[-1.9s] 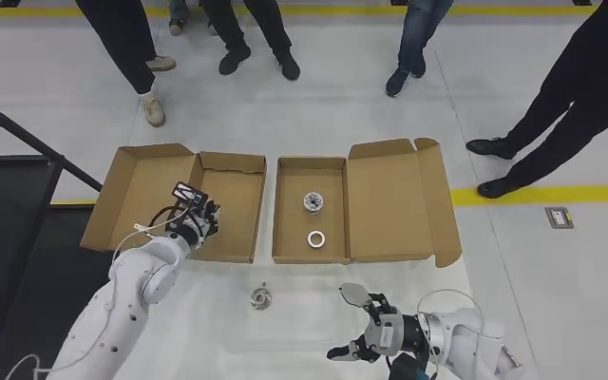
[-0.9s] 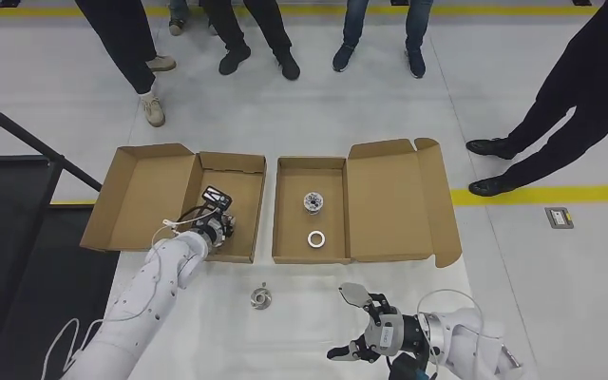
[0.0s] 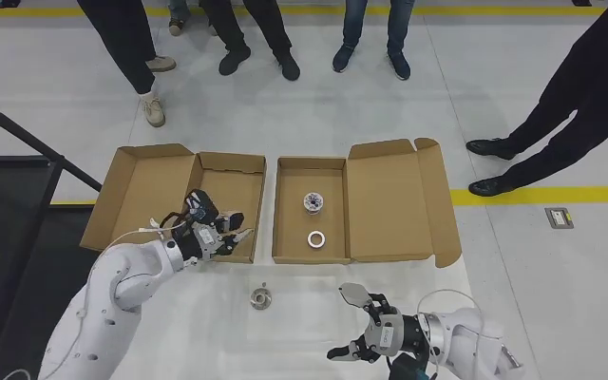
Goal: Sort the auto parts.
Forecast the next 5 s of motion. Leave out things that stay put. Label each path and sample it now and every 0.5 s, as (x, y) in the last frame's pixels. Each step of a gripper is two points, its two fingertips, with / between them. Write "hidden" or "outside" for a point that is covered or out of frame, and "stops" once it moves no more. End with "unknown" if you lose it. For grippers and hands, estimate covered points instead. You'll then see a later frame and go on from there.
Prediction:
round metal flange hub: (260, 298) (260, 298) (260, 298) hidden hidden hidden hidden hidden hidden (277, 302) (279, 293)
robot's left gripper: (241, 213)/(254, 232) (263, 268)/(269, 306) (256, 272)/(256, 335) (257, 278)/(256, 340) (259, 273)/(258, 327) (265, 278)/(264, 310) (264, 280)/(264, 306) (265, 283)/(265, 307) (271, 290)/(270, 298) (283, 296)/(283, 305) (281, 286)/(282, 296)

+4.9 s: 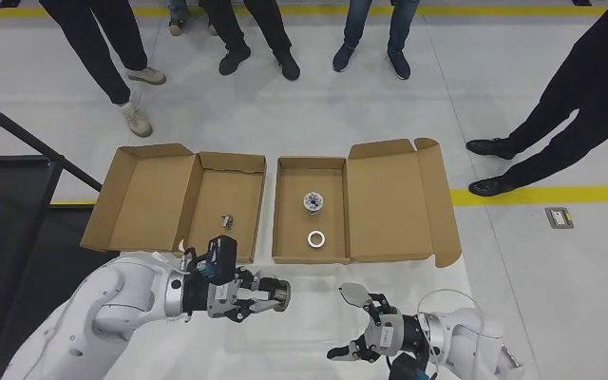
round metal flange hub: (280, 295) (274, 282) (262, 267) (248, 252) (243, 239) (237, 226) (234, 220) (235, 221) (241, 229) stops
robot's left gripper: (281, 286)/(282, 297) (279, 276)/(280, 286) (251, 249)/(246, 257) (252, 245)/(250, 253) (242, 224)/(246, 231) (236, 218)/(241, 224) (222, 205)/(227, 209) (235, 216)/(240, 220) (241, 222)/(246, 227) (238, 215)/(252, 228) (241, 197)/(254, 210)

